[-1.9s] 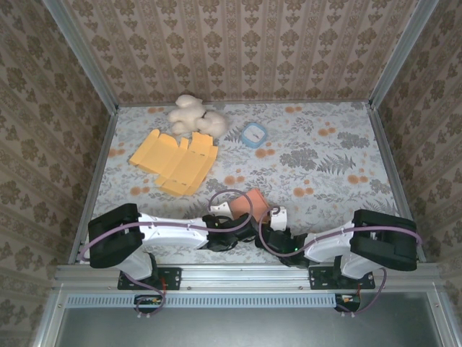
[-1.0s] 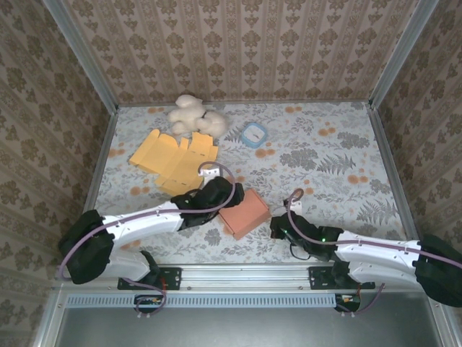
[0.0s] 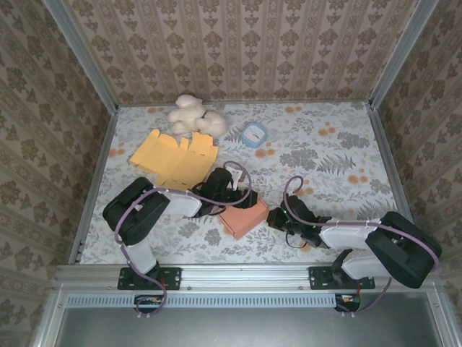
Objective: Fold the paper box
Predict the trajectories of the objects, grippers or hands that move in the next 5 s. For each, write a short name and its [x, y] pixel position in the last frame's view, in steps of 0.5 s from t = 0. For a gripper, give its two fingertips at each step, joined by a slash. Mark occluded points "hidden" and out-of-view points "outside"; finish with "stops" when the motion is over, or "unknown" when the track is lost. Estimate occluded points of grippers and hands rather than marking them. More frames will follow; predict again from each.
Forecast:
salmon pink paper box: [244, 213] [248, 215] [252, 218] [256, 220] [256, 220] [256, 220] [256, 220] [255, 215] [253, 213] stops
robot's left gripper: [243, 194]/[256, 197] [249, 192]/[261, 194] [252, 196]/[264, 197] [249, 199]/[261, 199] [240, 212]/[254, 215] [236, 218]/[251, 222] [235, 225]/[250, 229] [236, 217]/[252, 221] [218, 197]/[234, 196] [216, 214]/[233, 215] [222, 219]/[239, 220]
robot's right gripper: [269, 217]/[269, 217] [267, 215]/[267, 215] [276, 213]/[276, 213] [288, 213]/[288, 213] [279, 237]/[279, 237] [272, 241]/[273, 241] [266, 244]/[266, 244] [258, 239]/[259, 239] [253, 230]/[255, 230] [265, 205]/[281, 203] [264, 200]/[279, 198]

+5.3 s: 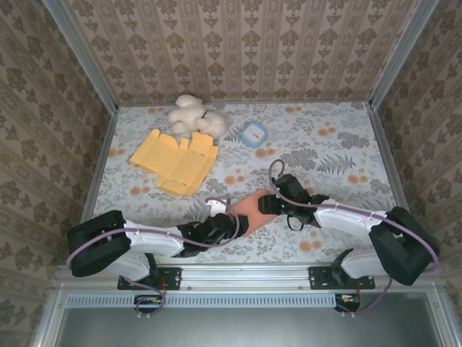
salmon pink paper box: [253, 212] [258, 206] [276, 178] [294, 163] [303, 160] stops
yellow paper box blank: [176, 162] [176, 162] [176, 162] [176, 162] [176, 162] [176, 162] [176, 162] [176, 162] [176, 162] [176, 162] [186, 177]
robot's left gripper: [228, 217]/[244, 218] [234, 206]/[250, 206] [253, 174]/[268, 173] [275, 153]/[289, 151] [282, 156]/[296, 154] [275, 156]/[291, 156] [233, 160]/[251, 160] [176, 184]/[194, 181] [189, 171]/[207, 176] [193, 176]/[209, 182] [198, 169]/[205, 172]
robot's right gripper: [261, 203]/[275, 202] [267, 200]/[278, 200] [284, 177]/[296, 179] [304, 161]/[315, 165] [313, 153]/[325, 159] [316, 152]/[330, 159] [299, 151]/[314, 154] [277, 167]/[291, 164] stops

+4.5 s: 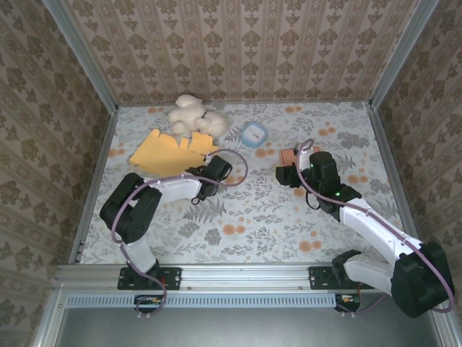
yellow paper box blank: [176, 162] [186, 177] [196, 191] [204, 201] [211, 203] [217, 205] [217, 205] [217, 205] [217, 206] [215, 207] [225, 207]
robot's left gripper: [193, 176]/[209, 182] [199, 169]/[204, 172] [197, 166]/[197, 166] [213, 172]/[213, 171] [226, 171]/[230, 160] [198, 157]/[207, 148] [189, 178]/[205, 177] [185, 178]/[201, 179] stops
robot's right gripper: [278, 168]/[292, 164] [278, 168]/[293, 165] [279, 166]/[294, 163] [283, 165]/[298, 161] [284, 166]/[300, 162] [268, 170]/[280, 165] [241, 165]/[249, 159] [230, 174]/[237, 168] [233, 178]/[237, 174] [235, 181]/[235, 181] [244, 178]/[244, 177]

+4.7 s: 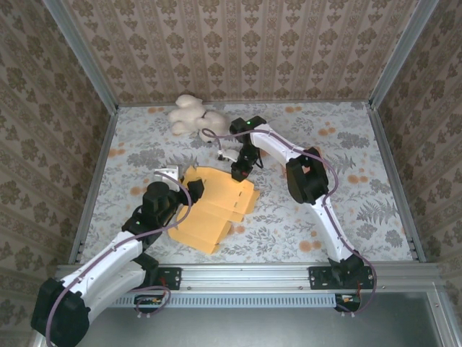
yellow paper box blank: [214, 207] [232, 206] [250, 204] [258, 206] [258, 210] [253, 210] [249, 211] [245, 213] stops
robot's left gripper: [183, 177]/[199, 179] [182, 179]/[198, 180] [205, 185]/[217, 189] [226, 188]/[239, 195] [210, 175]/[222, 177] [217, 179]/[230, 181] [219, 175]/[234, 178] [208, 173]/[223, 175] [201, 191]/[215, 192] [211, 200]/[224, 200] [220, 202]/[234, 203]
robot's right gripper: [237, 182]/[237, 182] [251, 174]/[251, 174] [274, 173]/[274, 173] [278, 174]/[278, 174] [276, 179]/[276, 179] [270, 178]/[270, 178] [265, 180]/[265, 180] [259, 183]/[259, 183] stops

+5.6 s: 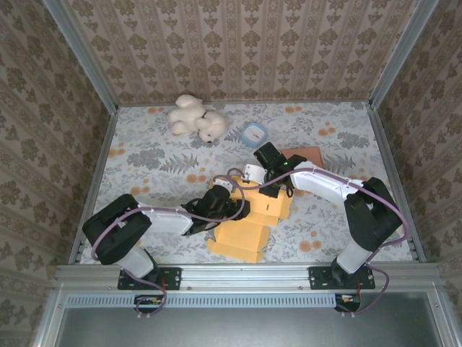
yellow paper box blank: [247, 216] [243, 212] [242, 209] [243, 207] [245, 205] [245, 208] [245, 209] [245, 209] [246, 211] stops
robot's left gripper: [234, 203]/[247, 205] [235, 200]/[248, 202] [199, 194]/[213, 197] [180, 201]/[194, 201] [175, 205]/[190, 205] [177, 204]/[191, 204] [181, 206]/[194, 206] [183, 206]/[197, 207] [196, 203]/[209, 207] [206, 202]/[219, 207] [217, 199]/[226, 203]
robot's right gripper: [263, 185]/[263, 185] [263, 185]/[263, 185] [261, 177]/[261, 176] [249, 171]/[249, 170] [252, 178]/[252, 178] [251, 182]/[251, 182] stops

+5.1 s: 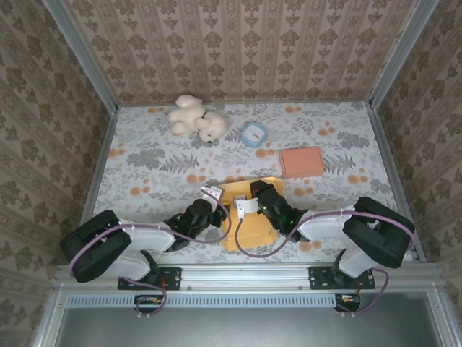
robot's left gripper: [217, 199]/[227, 203] [211, 197]/[222, 203] [182, 204]/[194, 205] [190, 206]/[201, 208] [197, 209]/[207, 212] [206, 209]/[215, 212] [214, 208]/[222, 212] [215, 205]/[226, 210] stops

